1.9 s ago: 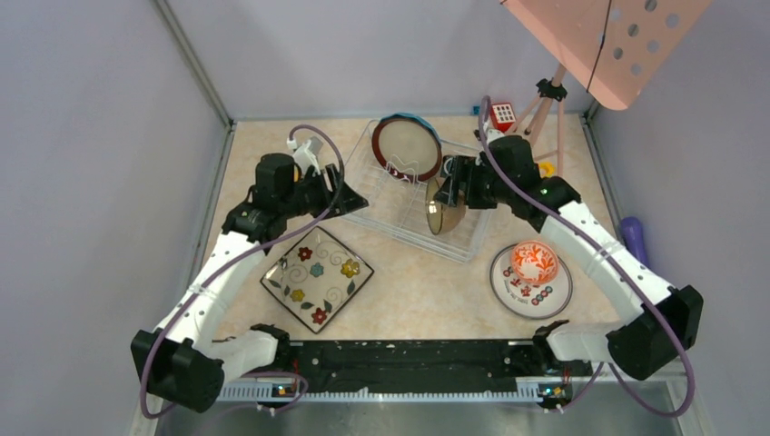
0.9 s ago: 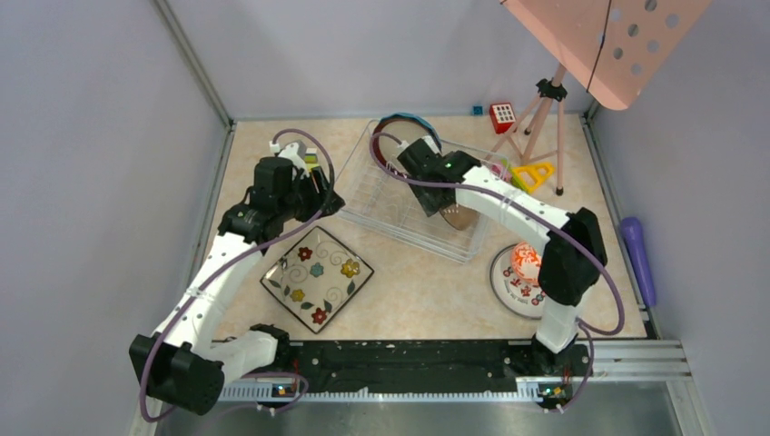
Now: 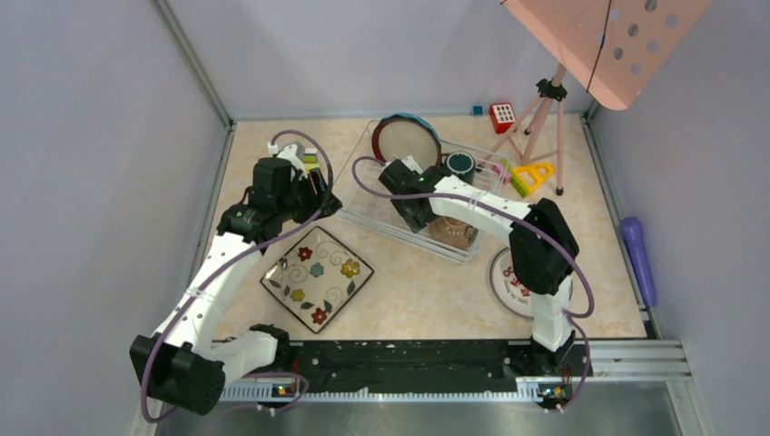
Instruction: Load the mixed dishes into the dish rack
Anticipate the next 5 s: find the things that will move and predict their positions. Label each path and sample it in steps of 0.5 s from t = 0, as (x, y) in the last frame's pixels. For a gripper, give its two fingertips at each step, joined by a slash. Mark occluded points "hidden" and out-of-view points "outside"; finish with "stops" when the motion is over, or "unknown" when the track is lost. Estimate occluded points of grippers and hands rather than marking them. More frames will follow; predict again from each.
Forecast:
brown bowl: (454, 226) (454, 228) (462, 216) stops
orange and white patterned bowl: hidden (534, 263) (534, 263) (534, 263) (534, 263) (534, 263) (534, 263) (534, 263) (534, 263) (537, 258) (543, 226)
robot's left gripper: (323, 208)/(340, 203) (322, 208)/(339, 203) (323, 208)/(339, 203) (327, 209)/(343, 205) (343, 225)/(356, 223) (347, 228)/(360, 227) (344, 230)/(357, 230) (342, 231)/(356, 230) (326, 248)/(342, 242) (325, 251)/(341, 245) (356, 245)/(373, 242)
robot's right gripper: (426, 223)/(454, 202) (432, 225)/(456, 209) (449, 217)/(469, 204) (446, 198)/(474, 184) (512, 216)/(545, 221) (510, 248)/(529, 258) (503, 245)/(521, 254) (504, 248)/(520, 255) (508, 250)/(523, 257) (516, 247)/(517, 248) (533, 205)/(534, 205)

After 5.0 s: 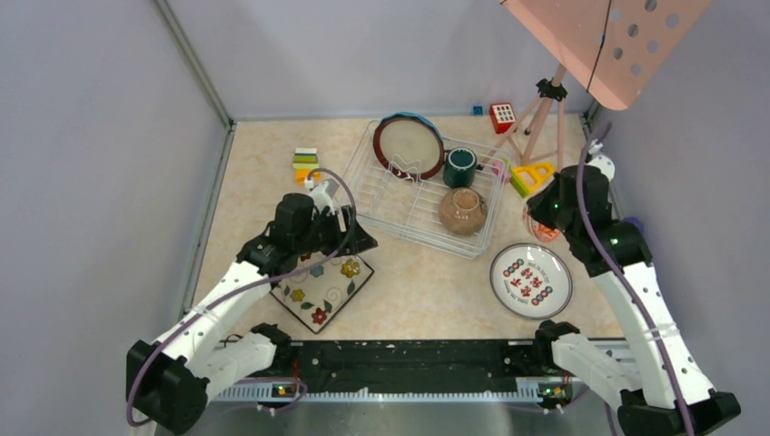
orange and white patterned bowl: (544, 222) (482, 202) (457, 190) (459, 186) (460, 186) (454, 196) hidden hidden hidden hidden hidden
robot's left gripper: (359, 244)/(376, 242) (386, 206)/(413, 221) (420, 186)/(448, 208) (437, 177)/(465, 204) (445, 182)/(465, 203) (433, 184)/(451, 206) (422, 197)/(436, 219) (415, 196)/(430, 217) (392, 183)/(413, 201) (402, 185)/(422, 204) (414, 202)/(428, 224)
robot's right gripper: (532, 200)/(533, 201) (472, 179)/(473, 180) (469, 169)/(469, 169) (469, 172)/(469, 173) (469, 172)/(469, 173) (465, 170)/(466, 186) (480, 186)/(494, 211) (467, 182)/(486, 197) (468, 193)/(471, 195) (455, 222)/(457, 222) (460, 222)/(464, 223)

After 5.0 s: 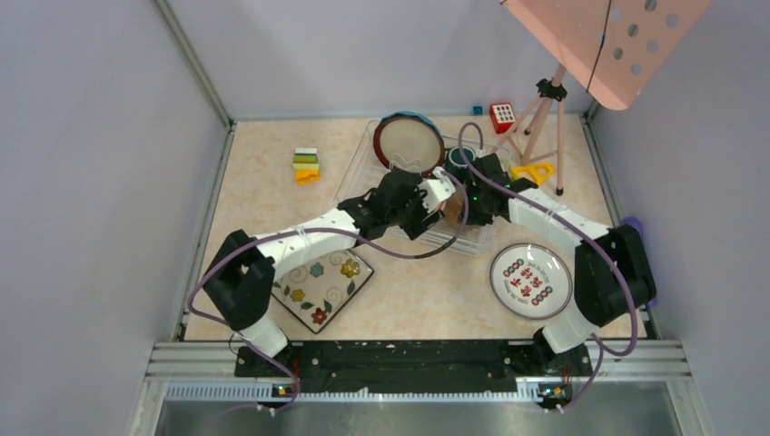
round white plate with red characters: (531, 281) (531, 281) (531, 281) (531, 281) (531, 281) (531, 281) (531, 281) (531, 280) (538, 275) (561, 272) (561, 271)
robot's left gripper: (415, 202)/(429, 224) (424, 202)/(433, 226) (423, 200)/(436, 229) (397, 190)/(410, 199) (333, 220)/(361, 219) (278, 260)/(304, 239) (357, 264)/(378, 259) (395, 280)/(414, 276) (390, 268)/(411, 265) (397, 278)/(417, 277) (403, 281)/(422, 281)
robot's right gripper: (460, 220)/(464, 221) (469, 194)/(493, 202) (457, 202)/(479, 210) (456, 208)/(479, 216) (495, 215)/(525, 227) (480, 244)/(504, 256) (525, 248)/(549, 274) (531, 231)/(552, 258) (528, 246)/(536, 258) (524, 254)/(524, 254) (570, 234)/(588, 261)

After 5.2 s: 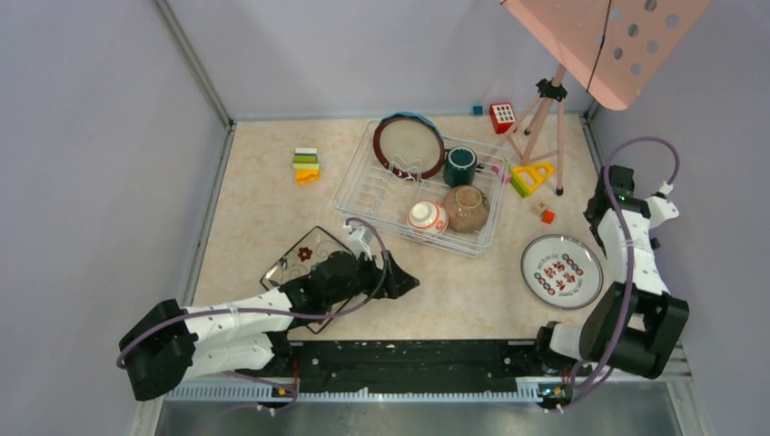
round white plate with red characters: (562, 271) (545, 274) (512, 279) (491, 302) (480, 309) (468, 300) (429, 262) (407, 236) (411, 224) (418, 170) (419, 142)
robot's left gripper: (397, 279)/(418, 281) (391, 275)/(414, 277) (409, 265)/(429, 266) (429, 296)/(447, 294) (450, 309)/(451, 308) (445, 278)/(445, 278) (376, 228)/(376, 228) (370, 219)/(370, 219) (371, 219)/(371, 219) (328, 203)/(356, 211) (304, 253)/(328, 246)
robot's right gripper: (602, 229)/(619, 260) (581, 240)/(600, 267) (529, 242)/(550, 266) (502, 259)/(517, 284) (502, 266)/(517, 292) (523, 228)/(545, 252) (483, 200)/(496, 196) (446, 219)/(453, 210) (442, 211)/(443, 211) (451, 134)/(452, 133) (440, 118)/(441, 117)

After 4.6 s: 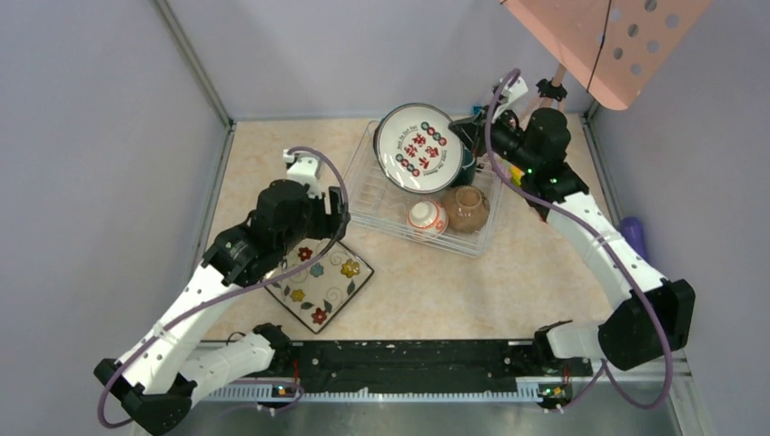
round white plate with red characters: (420, 148) (419, 140) (412, 150) (406, 161) stops
square floral plate: (316, 279) (316, 279) (316, 279) (316, 279) (316, 279) (316, 279) (334, 269) (349, 260) stops
robot's left gripper: (319, 211)/(347, 215) (302, 257)/(324, 247) (303, 274)/(322, 261) (300, 283)/(319, 268) (290, 303)/(314, 282) (295, 318)/(317, 298) (324, 314)/(339, 300) (327, 288)/(344, 275) (295, 262)/(316, 247) stops
robot's right gripper: (450, 124)/(451, 123) (439, 116)/(440, 116) (426, 114)/(426, 113) (413, 134)/(416, 129) (409, 141)/(433, 111) (389, 187)/(408, 169) (411, 261)/(428, 261) (401, 277)/(417, 287) (379, 281)/(394, 293) (369, 282)/(374, 286) (370, 290)/(376, 295)

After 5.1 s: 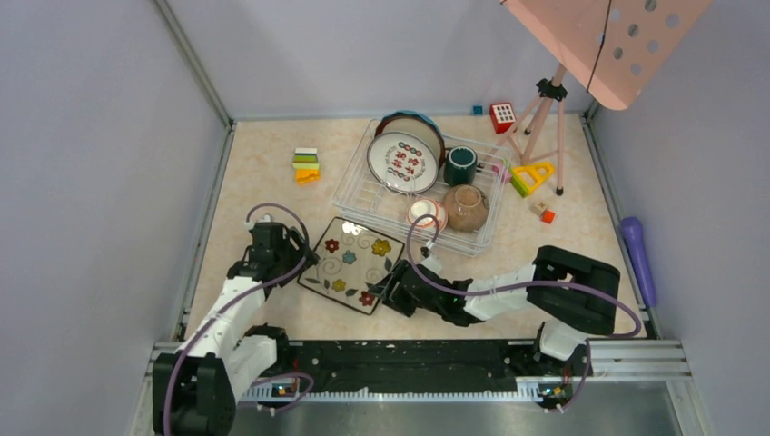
square floral plate: (350, 265) (350, 265) (347, 264) (332, 292) (353, 262) (354, 200) (384, 155) (394, 151) (394, 154) (395, 158) (395, 166)
robot's left gripper: (298, 272)/(318, 257) (301, 262)/(321, 250) (307, 257)/(321, 249) (299, 266)/(320, 250) (266, 237)/(292, 221) (257, 238)/(286, 225) (277, 241)/(305, 232) (284, 239)/(311, 231) (287, 237)/(314, 228) stops
robot's right gripper: (370, 290)/(383, 300) (381, 270)/(392, 281) (375, 273)/(375, 273) (363, 292)/(364, 292) (367, 253)/(368, 252) (361, 180)/(362, 179) (389, 138)/(389, 137) (395, 127)/(395, 126) (393, 134)/(394, 132) (393, 139)/(394, 138) (381, 145)/(393, 112)

